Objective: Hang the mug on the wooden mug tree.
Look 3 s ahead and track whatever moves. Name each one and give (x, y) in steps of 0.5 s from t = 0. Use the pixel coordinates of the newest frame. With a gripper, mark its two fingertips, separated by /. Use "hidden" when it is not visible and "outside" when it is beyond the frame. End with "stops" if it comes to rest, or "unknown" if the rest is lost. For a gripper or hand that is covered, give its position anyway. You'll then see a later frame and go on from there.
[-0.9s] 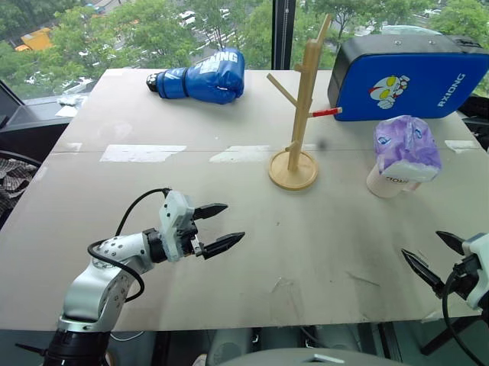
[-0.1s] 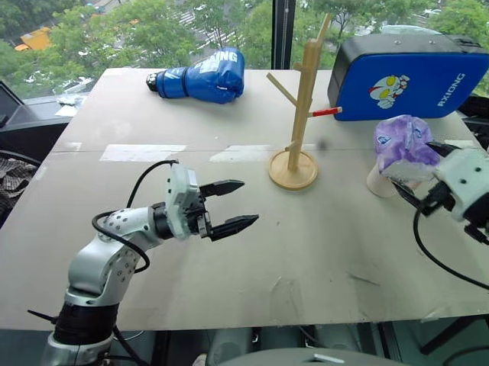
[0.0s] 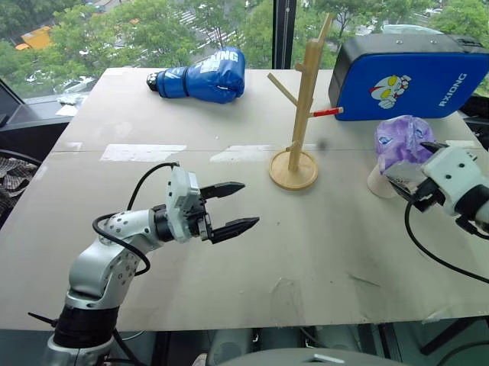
purple tissue pack: (407, 149) (442, 146) (476, 196) (468, 219) stops
pale pink mug: (395, 172) (395, 172) (395, 172) (395, 172) (395, 172) (392, 175) (351, 144)
left gripper: (245, 185)/(260, 219) (248, 184)/(263, 220) (262, 183)/(274, 222) (262, 192)/(274, 231) (256, 194)/(269, 234) (244, 190)/(261, 227) (219, 185)/(241, 219)
right gripper: (419, 143)/(387, 179) (441, 142)/(426, 155) (477, 184)/(459, 197) (459, 183)/(423, 201) (430, 170)/(407, 186) (419, 169)/(410, 177) (376, 125)/(372, 131)

